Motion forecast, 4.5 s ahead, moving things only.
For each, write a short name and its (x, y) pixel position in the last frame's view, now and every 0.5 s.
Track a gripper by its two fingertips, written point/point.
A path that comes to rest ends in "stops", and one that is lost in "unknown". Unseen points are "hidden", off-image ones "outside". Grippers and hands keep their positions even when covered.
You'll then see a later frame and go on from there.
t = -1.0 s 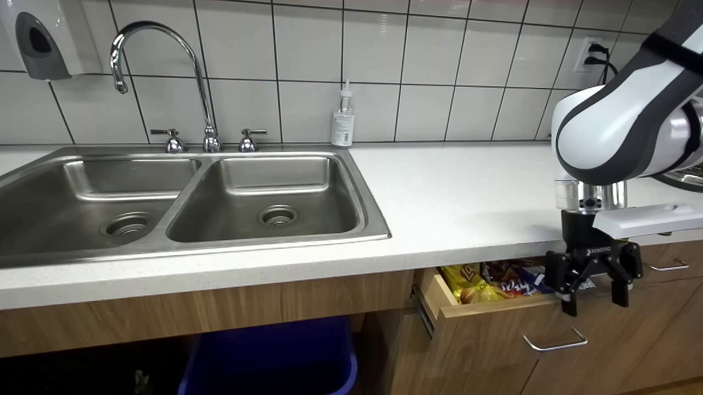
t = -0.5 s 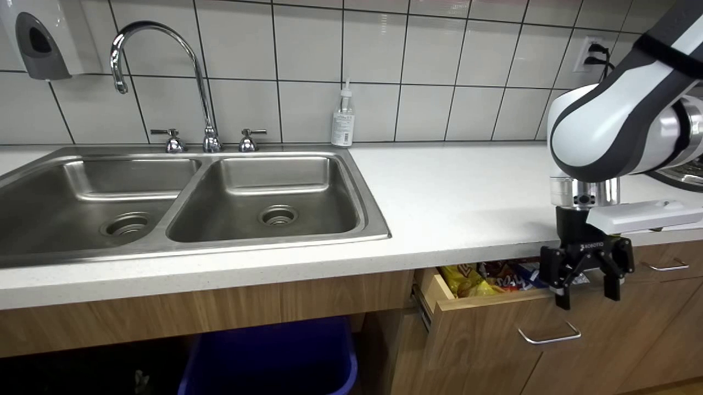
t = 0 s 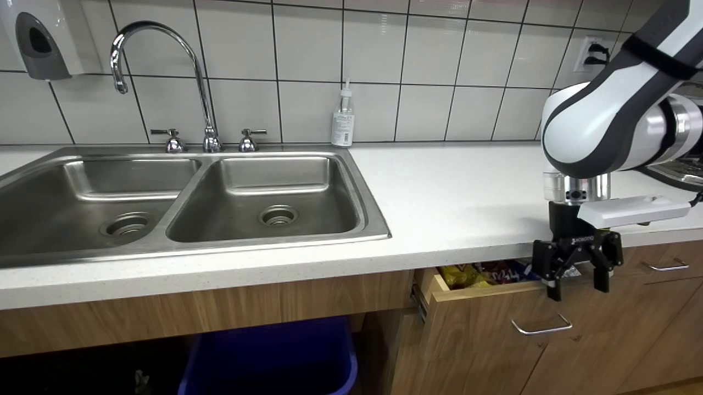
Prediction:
wooden drawer with metal handle: (522, 305) (518, 300) (515, 295) stops
gripper: (599, 291)/(557, 301) (587, 282)/(548, 291) (578, 275)/(539, 284) (580, 279)/(542, 288) (582, 280)/(543, 289) (582, 275)/(543, 284) (580, 257)/(542, 265) (580, 243)/(541, 251) (580, 237)/(542, 245) (571, 210)/(533, 217)

